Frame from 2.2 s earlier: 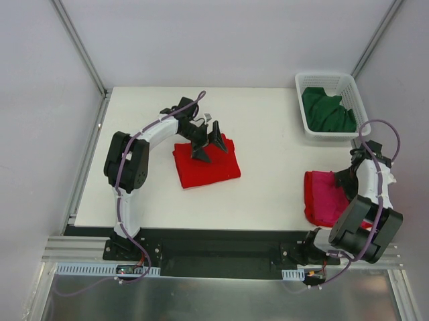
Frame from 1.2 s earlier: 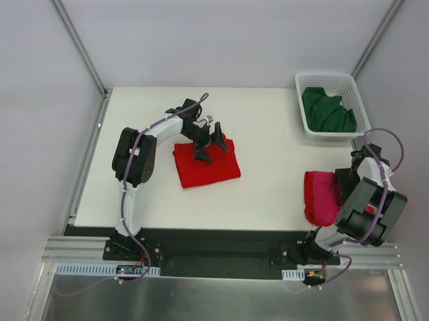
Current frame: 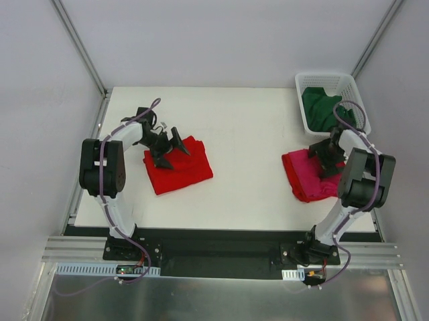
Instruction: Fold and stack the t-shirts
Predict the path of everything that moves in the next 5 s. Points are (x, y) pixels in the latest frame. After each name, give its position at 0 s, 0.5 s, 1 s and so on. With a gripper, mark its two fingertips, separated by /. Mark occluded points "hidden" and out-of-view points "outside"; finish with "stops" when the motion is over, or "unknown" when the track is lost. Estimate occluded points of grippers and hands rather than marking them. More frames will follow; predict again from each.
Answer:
folded red t-shirt: (178, 166) (178, 166) (179, 167) (177, 171) (170, 176) (169, 175) (169, 175) (169, 175) (169, 175) (169, 176) (167, 180)
folded pink and red t-shirt stack: (316, 174) (290, 176) (276, 178) (259, 179) (248, 171) (242, 164) (240, 162) (240, 162) (240, 162) (238, 160) (232, 152)
white plastic basket: (332, 106) (322, 107) stops
crumpled green t-shirt: (327, 112) (318, 111) stops
robot's left gripper: (174, 168)/(190, 154) (171, 168)/(186, 155) (175, 159)/(190, 146) (186, 163)/(202, 151) (168, 166)/(184, 154) (156, 165)/(173, 152) (156, 164)/(173, 150) (168, 157)/(188, 149) (150, 178)/(173, 174) (148, 186)/(171, 182) (146, 191)/(169, 187)
robot's right gripper: (310, 158)/(319, 177) (276, 161)/(292, 174) (263, 165)/(281, 176) (247, 168)/(267, 176) (232, 159)/(252, 165) (226, 160)/(247, 160) (230, 150)/(252, 149) (242, 173)/(265, 173) (235, 163)/(257, 164) (233, 167)/(254, 167) (225, 157)/(246, 157)

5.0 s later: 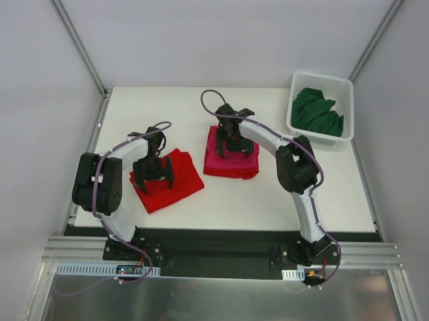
folded red t-shirt: (167, 181) (165, 190) (168, 189) (183, 192) (199, 195) (213, 194) stops
folded pink and red t-shirt stack: (232, 152) (221, 141) stops
robot's left gripper: (146, 192)/(169, 188) (145, 200)/(168, 197) (152, 197)/(176, 194) (163, 201)/(187, 201) (181, 207)/(204, 212) (196, 191)/(216, 202) (199, 188)/(220, 198) (197, 196)/(219, 201) (199, 198)/(222, 201) (201, 192)/(225, 194) (163, 185)/(189, 179)
robot's right gripper: (225, 156)/(246, 156) (214, 145)/(234, 144) (213, 145)/(233, 143) (215, 124)/(237, 124) (226, 123)/(248, 124) (250, 135)/(273, 135) (277, 131)/(302, 135) (293, 137)/(317, 142) (295, 138)/(319, 144) (294, 139)/(318, 145) (282, 149)/(305, 157)

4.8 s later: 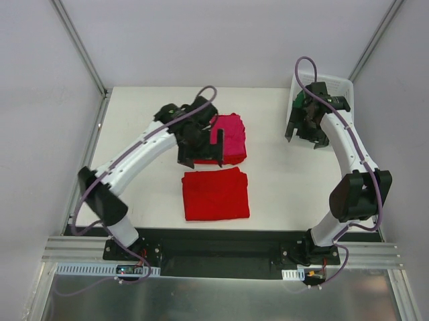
robot's left gripper: (192, 167)/(218, 167) (165, 193)/(184, 181) (180, 211)/(194, 198) (184, 203)/(197, 191) (182, 200)/(194, 188) (183, 201)/(194, 188) (186, 203)/(197, 190) (186, 202)/(196, 191) (187, 202)/(196, 191) (187, 202)/(196, 191) (187, 199)/(197, 188)
robot's right gripper: (291, 141)/(315, 147) (265, 150)/(280, 161) (249, 186)/(262, 194) (245, 198)/(257, 204) (239, 183)/(251, 190) (239, 187)/(248, 195) (236, 192)/(245, 199) (235, 191)/(244, 198) (234, 184)/(246, 190) (234, 187)/(245, 192) (234, 192)/(245, 196)

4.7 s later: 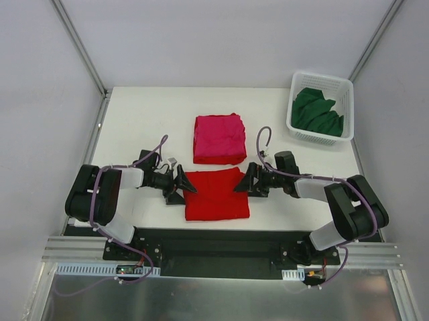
folded red t-shirt: (216, 195) (216, 194) (217, 194) (217, 196) (217, 193) (218, 182) (221, 166) (224, 144) (223, 134) (222, 124) (221, 133)
robot's left gripper: (188, 201)/(197, 190) (186, 197)/(196, 186) (187, 195)/(191, 191) (190, 196)/(191, 195) (190, 195)/(191, 195) (192, 179)/(192, 179) (193, 159)/(194, 159) (197, 135)/(197, 134) (199, 123)/(199, 123) (198, 119)/(199, 118) (199, 126)/(199, 125)
robot's right gripper: (233, 190)/(245, 194) (235, 192)/(246, 197) (234, 192)/(244, 197) (237, 199)/(239, 200) (241, 202)/(241, 202) (243, 191)/(243, 191) (246, 169)/(246, 169) (251, 148)/(252, 148) (246, 136)/(246, 136) (242, 124)/(243, 124) (240, 132)/(240, 132)

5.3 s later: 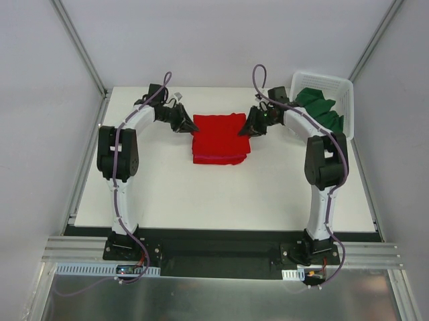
folded red t-shirt: (221, 135) (222, 135) (222, 134) (222, 133) (222, 134) (221, 144) (214, 161) (213, 165) stops
folded pink and red t-shirt stack: (220, 139) (220, 139) (220, 139) (221, 139) (221, 139) (220, 148) (213, 166) (211, 171) stops
robot's left gripper: (199, 130)/(200, 130) (190, 137)/(203, 124) (197, 121)/(210, 109) (218, 120)/(230, 106) (229, 126)/(241, 113) (225, 150)/(238, 138) (219, 171)/(233, 161) (228, 150)/(242, 138) (235, 155)/(251, 143) (232, 161)/(248, 150) (227, 158)/(243, 146)
robot's right gripper: (239, 135)/(241, 136) (241, 132)/(258, 138) (247, 135)/(265, 141) (247, 122)/(259, 133) (250, 111)/(258, 124) (261, 104)/(269, 118) (251, 128)/(261, 142) (246, 153)/(253, 167) (247, 141)/(246, 157) (248, 140)/(253, 153) (245, 167)/(252, 180)

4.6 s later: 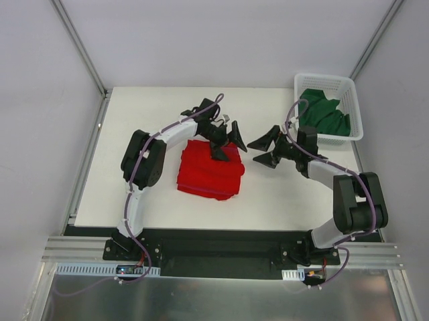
folded red t-shirt: (211, 167) (211, 167) (210, 168) (210, 168) (210, 168) (210, 168) (209, 168) (209, 168) (207, 168) (204, 169) (200, 170)
folded pink and red t-shirt stack: (209, 173) (209, 173) (208, 173) (208, 173) (208, 173) (208, 173) (208, 173) (208, 173) (207, 173) (203, 174) (199, 175)
robot's left gripper: (231, 162)/(247, 151) (227, 152)/(242, 140) (227, 157)/(243, 145) (225, 162)/(241, 150) (226, 146)/(241, 133) (224, 146)/(240, 134) (222, 153)/(238, 141) (220, 154)/(235, 141) (219, 154)/(234, 141) (218, 156)/(234, 143) (217, 159)/(233, 146)
robot's right gripper: (247, 145)/(253, 158) (245, 167)/(252, 180) (243, 159)/(247, 173) (238, 150)/(239, 164) (238, 151)/(242, 163) (239, 160)/(245, 172) (234, 157)/(241, 169) (228, 150)/(235, 163) (218, 152)/(225, 164) (215, 158)/(223, 168) (204, 165)/(214, 175)

